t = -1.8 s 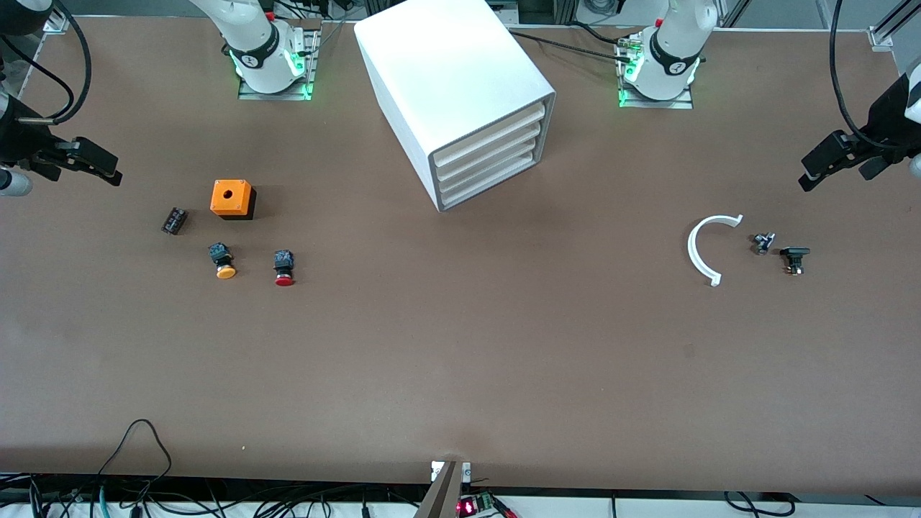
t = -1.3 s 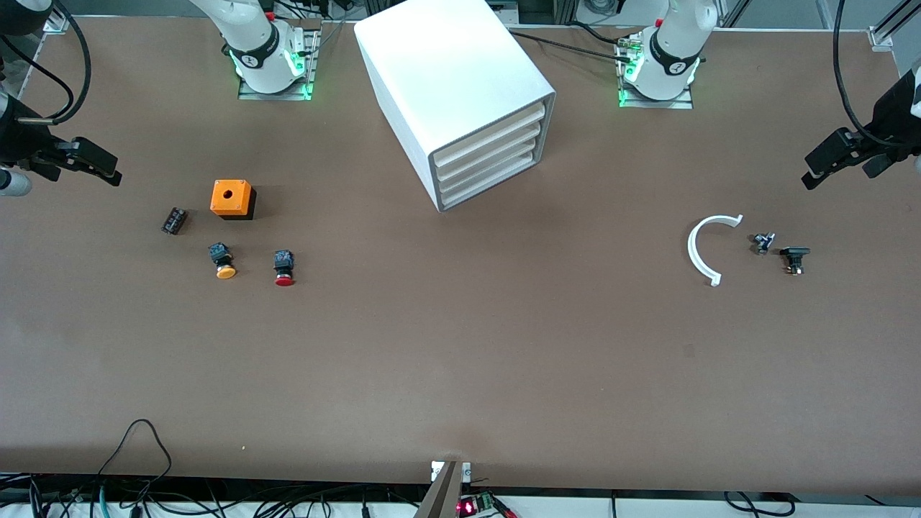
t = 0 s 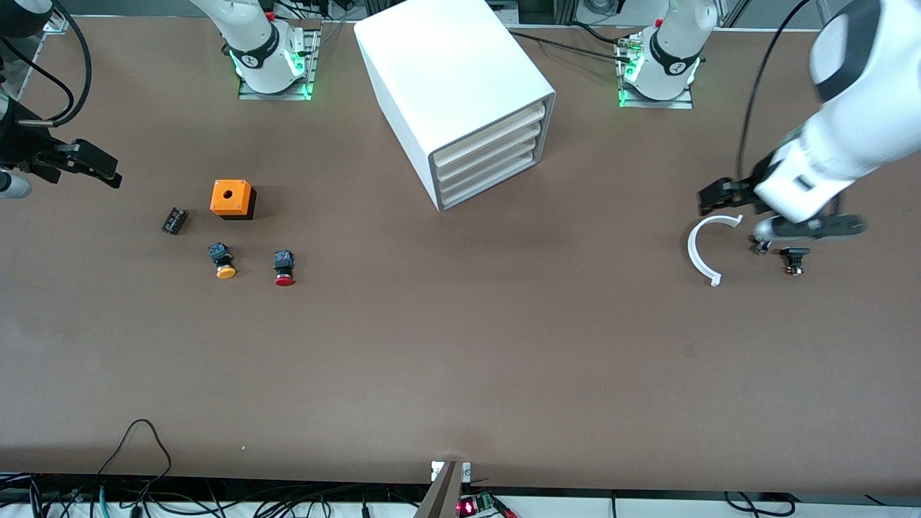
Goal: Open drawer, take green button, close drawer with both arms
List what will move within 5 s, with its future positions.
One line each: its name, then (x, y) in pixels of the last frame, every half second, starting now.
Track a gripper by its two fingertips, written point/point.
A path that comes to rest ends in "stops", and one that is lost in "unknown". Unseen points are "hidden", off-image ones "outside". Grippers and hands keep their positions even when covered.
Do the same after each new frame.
white drawer: (465, 121) (465, 121) (465, 121) (465, 121) (465, 121) (479, 144) (498, 180) (507, 196) stops
green push button: hidden hidden hidden hidden hidden (484, 171) (493, 189) (501, 204) stops
robot's left gripper: (705, 211)/(756, 209) (614, 203)/(651, 205) (544, 192)/(565, 195) (499, 156)/(520, 162) (490, 151)/(509, 156) (494, 159)/(501, 161) (538, 219)/(542, 220) (559, 254)/(576, 257) (619, 263)/(637, 266) (719, 243)/(756, 258) (768, 193)/(828, 198)
robot's right gripper: (60, 179)/(116, 183) (78, 188)/(132, 191) (90, 195)/(144, 198) (103, 200)/(154, 203) (116, 205)/(165, 207) (125, 207)/(175, 207) (167, 219)/(217, 214) (287, 239)/(335, 220) (422, 234)/(455, 201) (476, 230)/(483, 189) (492, 218)/(490, 179)

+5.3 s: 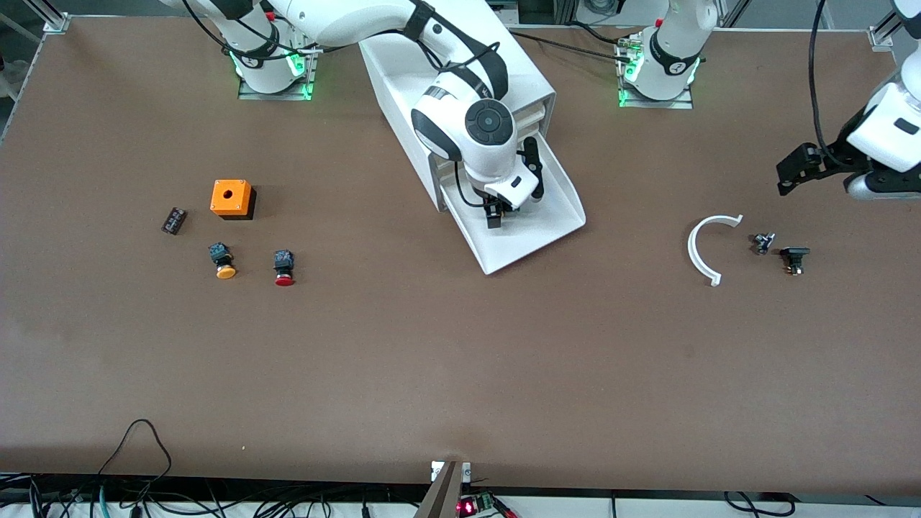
white drawer: (507, 196) (507, 196) (507, 196) (507, 196) (507, 196) (507, 196) (507, 196) (493, 173) (475, 142) (466, 124) (465, 122)
green push button: (501, 204) (501, 204) (507, 207) (513, 209) (460, 238) (370, 283) (338, 280) (339, 268) stops
robot's left gripper: (781, 191)/(842, 189) (787, 191)/(848, 188) (785, 192)/(845, 189) (781, 196)/(841, 194) (726, 244)/(775, 239) (597, 282)/(633, 269) (557, 273)/(589, 258) (524, 240)/(557, 230) (497, 206)/(532, 201) (495, 189)/(530, 185) (506, 202)/(541, 195)
robot's right gripper: (492, 220)/(488, 182) (494, 226)/(489, 190) (498, 227)/(495, 204) (503, 225)/(500, 209) (474, 248)/(484, 232) (350, 284)/(371, 278) (310, 279)/(329, 278) (327, 266)/(343, 268) (321, 257)/(349, 261) (292, 258)/(333, 265) (238, 252)/(287, 266)

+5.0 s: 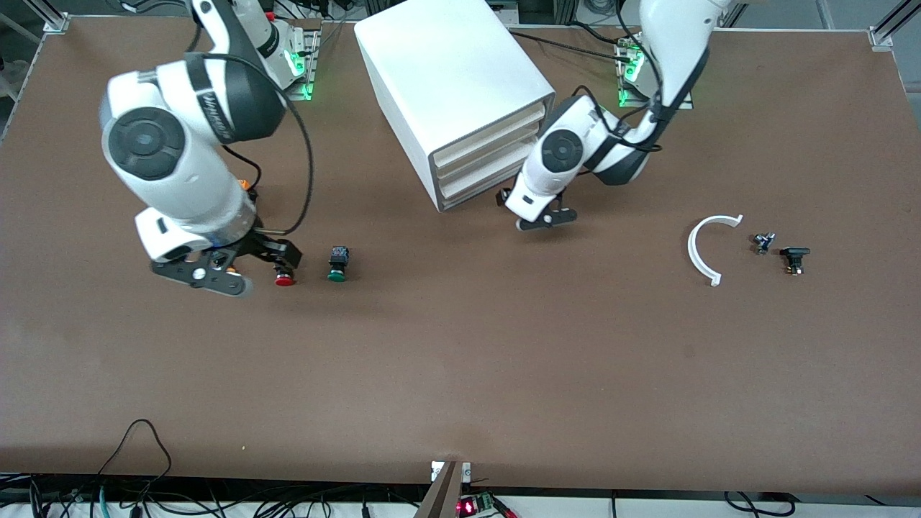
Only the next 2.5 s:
robot's left gripper: (507, 203)/(542, 196) (602, 272)/(634, 252) (711, 236)/(753, 213) (770, 204)/(821, 192) (772, 190)/(827, 180) (787, 188)/(845, 184)
robot's right gripper: (236, 252)/(285, 266) (156, 230)/(211, 247) (114, 222)/(171, 234) (92, 216)/(150, 221) (87, 201)/(142, 206) (86, 198)/(139, 202)

